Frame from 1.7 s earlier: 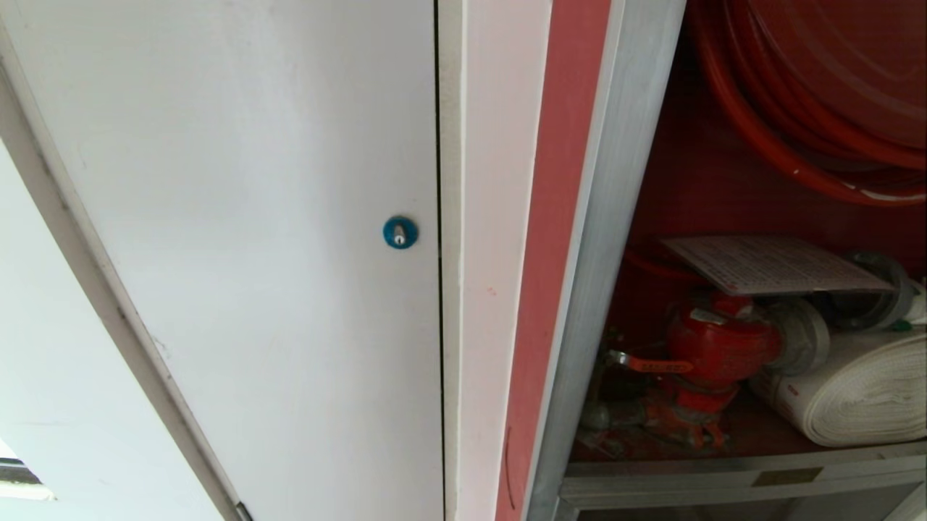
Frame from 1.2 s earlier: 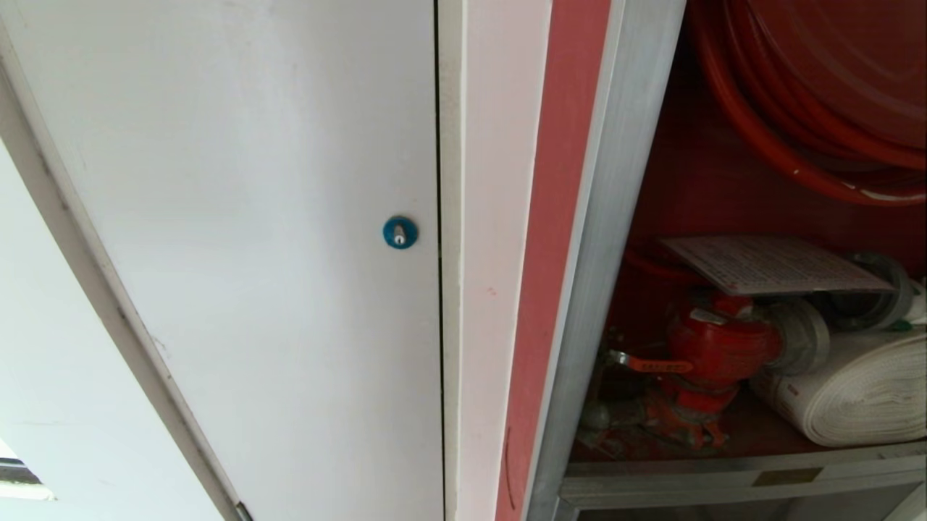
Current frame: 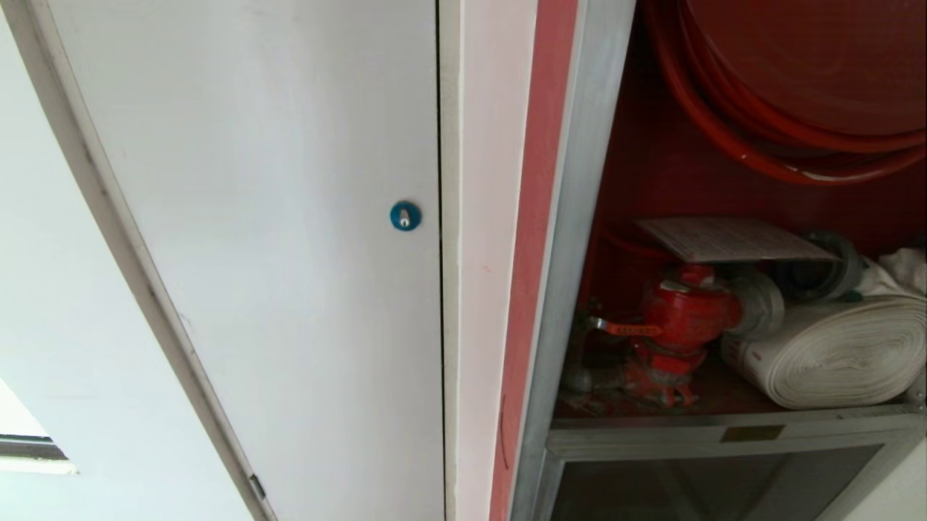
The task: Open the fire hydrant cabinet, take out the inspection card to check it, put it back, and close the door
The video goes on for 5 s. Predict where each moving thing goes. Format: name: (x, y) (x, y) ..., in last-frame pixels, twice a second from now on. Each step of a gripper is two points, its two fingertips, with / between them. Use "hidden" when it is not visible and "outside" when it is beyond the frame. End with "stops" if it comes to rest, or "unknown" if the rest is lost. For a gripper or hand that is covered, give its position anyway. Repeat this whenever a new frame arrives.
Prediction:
metal-framed glass cabinet door with sticker: hidden (913, 340) (902, 282) (887, 221) (869, 203) stops

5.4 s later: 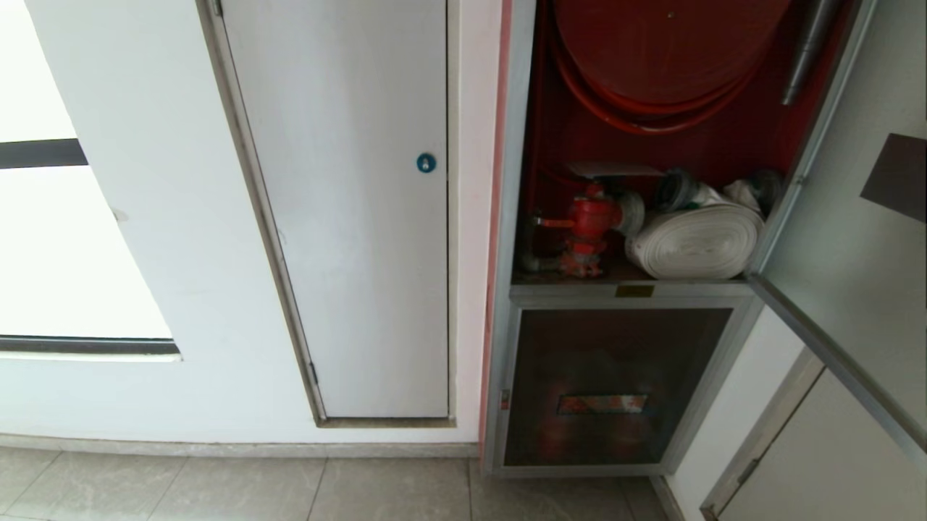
metal-framed glass cabinet door with sticker: (869, 203) (869, 203) (869, 203) (869, 203) (869, 203) (868, 203) (859, 203) (838, 189) (791, 166) (744, 146) (707, 138)
black gripper with white tips: outside outside outside outside outside outside outside outside outside (710, 141)/(708, 148) (645, 149)/(644, 155)

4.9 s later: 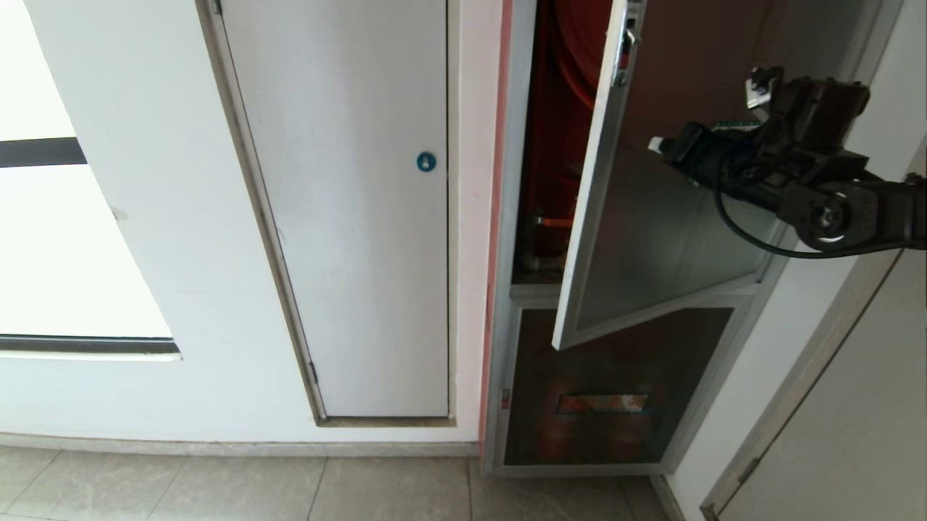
black gripper with white tips: (652, 142)/(650, 148) (626, 170)/(625, 176) (627, 183)/(626, 189) (663, 196)/(661, 202) (734, 222)/(732, 229) (805, 249)/(804, 256) outside outside outside outside outside

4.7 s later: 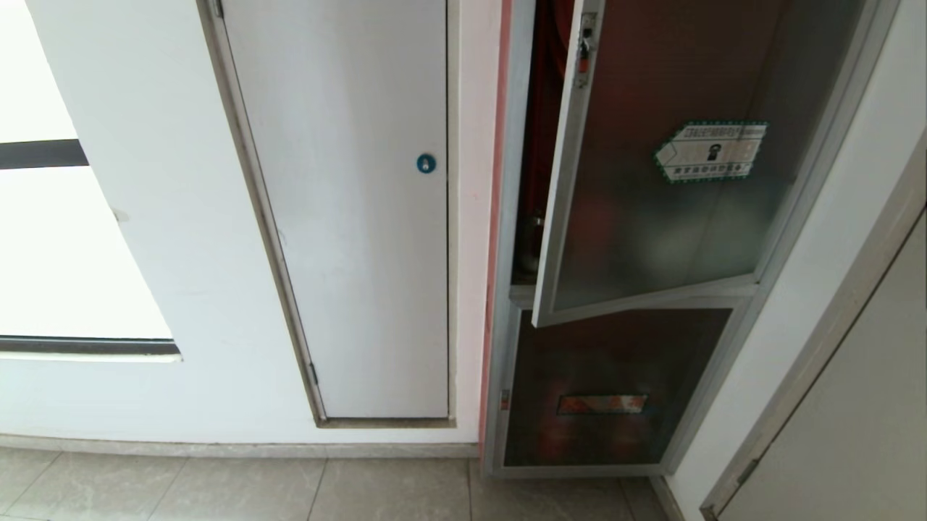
metal-framed glass cabinet door with sticker: (700, 133) (700, 133) (707, 136) (715, 139) (732, 146) (773, 161) (819, 191) (867, 264) (879, 359) stops

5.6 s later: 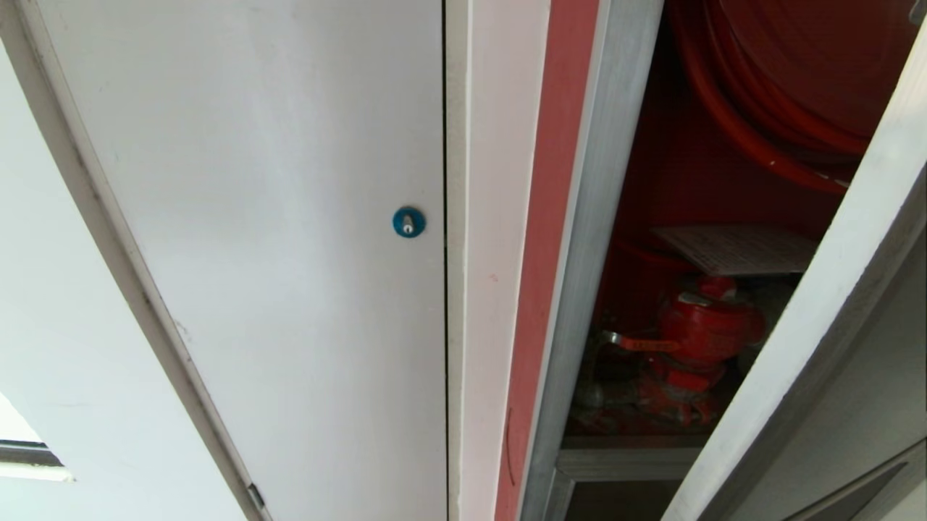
metal-framed glass cabinet door with sticker: (875, 355) (875, 355) (875, 355) (875, 355) (862, 318) (842, 264) (825, 232) (810, 220) (796, 210) stops
black gripper with white tips: outside outside outside (811, 459)/(818, 473) (774, 433)/(779, 446) (717, 396)/(720, 405) (674, 357)/(675, 365) (641, 318)/(641, 326) (614, 283)/(614, 290) (606, 267)/(606, 273) (608, 273)/(608, 279)

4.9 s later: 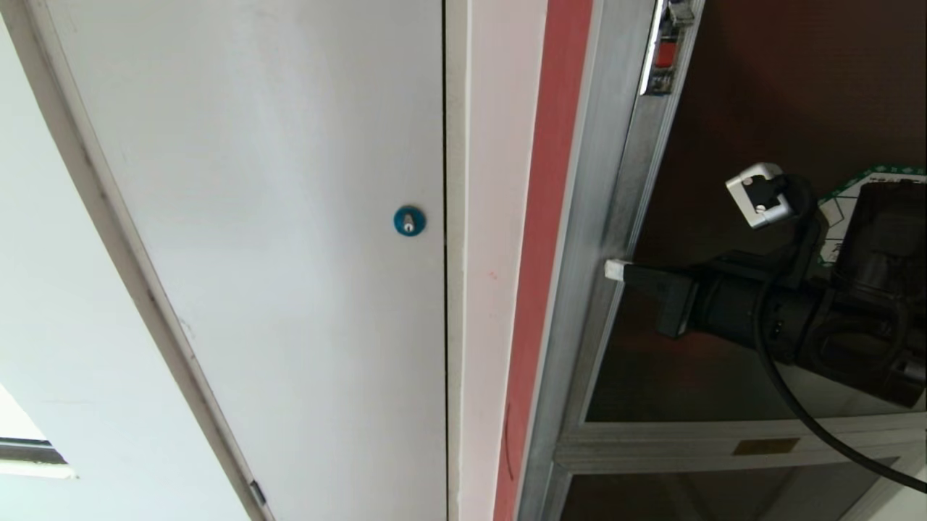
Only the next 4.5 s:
black gripper with white tips: (607, 266)/(607, 272) (622, 275)/(621, 283) (674, 215)/(672, 224) (723, 126)/(720, 136) outside outside (689, 1)/(689, 7) (675, 11)/(674, 19) (668, 24)/(667, 32) (661, 34)/(661, 43)

